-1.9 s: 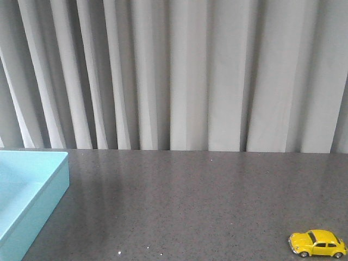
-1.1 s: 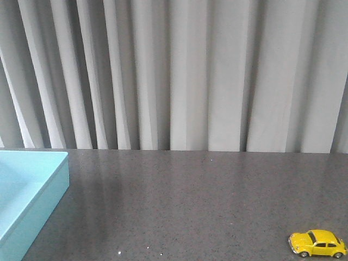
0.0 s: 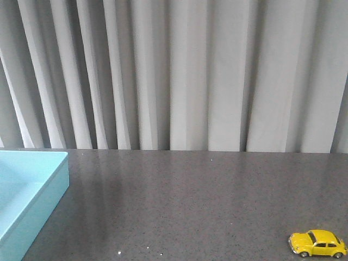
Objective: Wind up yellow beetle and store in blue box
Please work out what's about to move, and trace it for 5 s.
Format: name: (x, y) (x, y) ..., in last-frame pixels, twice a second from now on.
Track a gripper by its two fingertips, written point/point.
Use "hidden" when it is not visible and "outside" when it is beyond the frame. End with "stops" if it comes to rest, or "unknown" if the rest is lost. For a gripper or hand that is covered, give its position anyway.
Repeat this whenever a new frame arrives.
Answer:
yellow toy beetle car: (318, 244) (318, 244) (318, 244) (318, 244) (318, 244) (318, 244) (318, 244) (318, 244) (318, 244) (324, 244) (339, 243)
robot's right gripper: outside outside outside outside outside (334, 235)/outside (316, 233)/(347, 236) (319, 232)/outside (315, 240)/(344, 243) (318, 242)/(347, 244) outside

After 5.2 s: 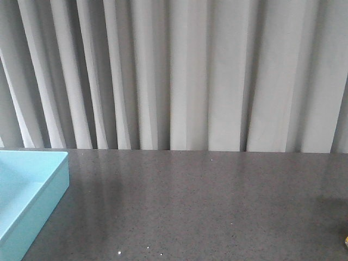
yellow toy beetle car: (347, 242) (309, 241) (271, 240) (192, 238) (96, 235) (63, 235) (63, 235) (63, 235) (63, 235) (63, 235) (67, 231)
robot's left gripper: outside outside outside outside outside outside outside (25, 192)/(36, 217) (73, 205)/(74, 229) (78, 221)/(77, 242) (74, 230)/(74, 247)

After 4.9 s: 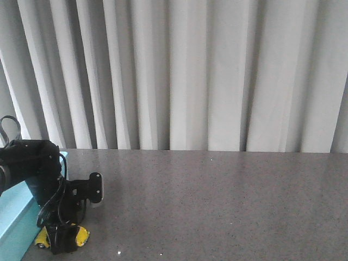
yellow toy beetle car: (63, 235) (81, 215) (43, 166) hidden (3, 210) (5, 216) stops
robot's left gripper: (74, 230)/(72, 249) (93, 207)/(94, 221) (63, 144)/(75, 153) outside outside/(8, 199) outside/(14, 204) outside/(12, 149) outside/(21, 152) outside outside outside

